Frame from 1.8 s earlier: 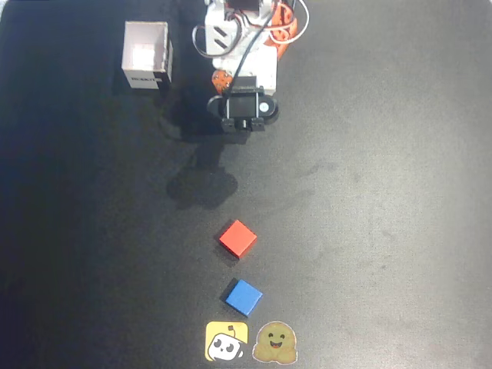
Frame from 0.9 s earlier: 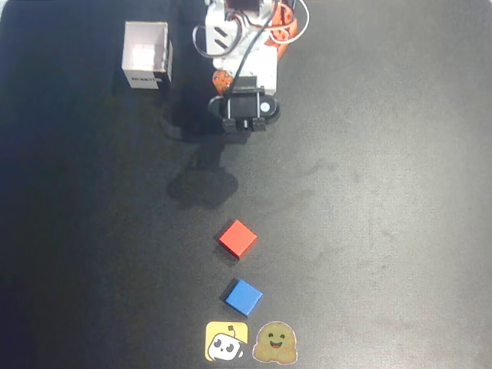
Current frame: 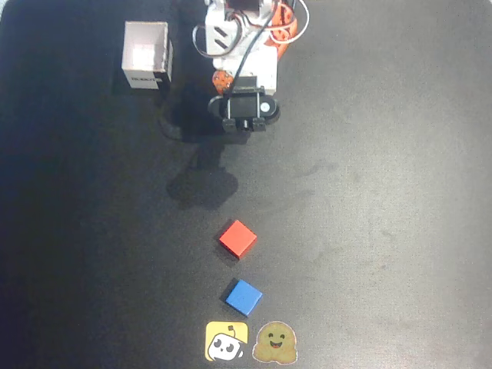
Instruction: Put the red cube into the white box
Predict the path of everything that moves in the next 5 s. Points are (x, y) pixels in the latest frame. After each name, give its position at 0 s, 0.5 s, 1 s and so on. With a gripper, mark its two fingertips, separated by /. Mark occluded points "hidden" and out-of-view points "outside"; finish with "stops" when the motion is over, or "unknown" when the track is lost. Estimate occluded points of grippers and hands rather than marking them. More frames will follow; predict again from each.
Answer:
gripper: (247, 127)/(246, 127) (247, 127)/(247, 127) (242, 135)/(242, 135) (234, 175)/(233, 175) (244, 206)/(244, 206) (243, 219)/(243, 219) (240, 232)/(240, 232) (235, 252)/(234, 253) (237, 238)/(236, 239) (250, 236)/(236, 250) (250, 236)/(232, 254)

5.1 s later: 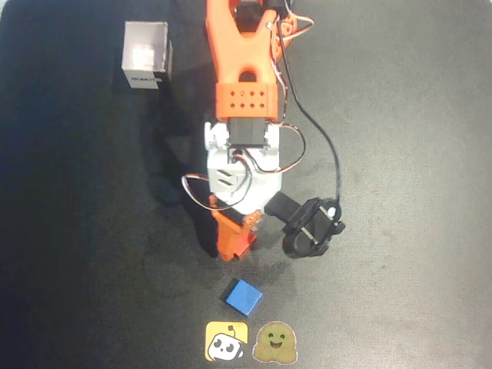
red cube: (238, 239) (237, 240) (237, 242) (238, 242) (240, 242) (238, 233) (215, 218) (159, 159) (134, 84) (127, 43) (135, 32)
gripper: (252, 235)/(234, 253) (251, 238)/(232, 257) (251, 240)/(231, 261) (251, 241)/(231, 262) (244, 241)/(230, 253) (241, 235)/(229, 244) (225, 221)/(210, 229) (167, 168)/(149, 167) (138, 104)/(121, 96) (132, 48)/(119, 35) (150, 45)/(140, 32)

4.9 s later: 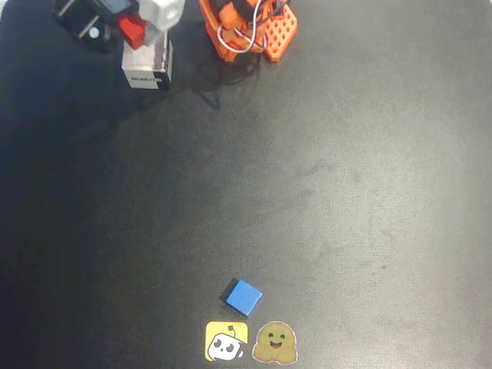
red cube: (135, 31) (136, 40) (138, 43) (142, 40) (144, 49) (145, 60) stops
gripper: (146, 43)/(135, 30) (150, 49)/(141, 36) (147, 53)/(138, 40) (150, 51)/(140, 37) (149, 50)/(137, 33) (145, 49)/(144, 48) (177, 104)/(177, 104) (233, 130)/(232, 130) (247, 134)/(247, 134) (245, 127)/(245, 127) (244, 127)/(244, 127)

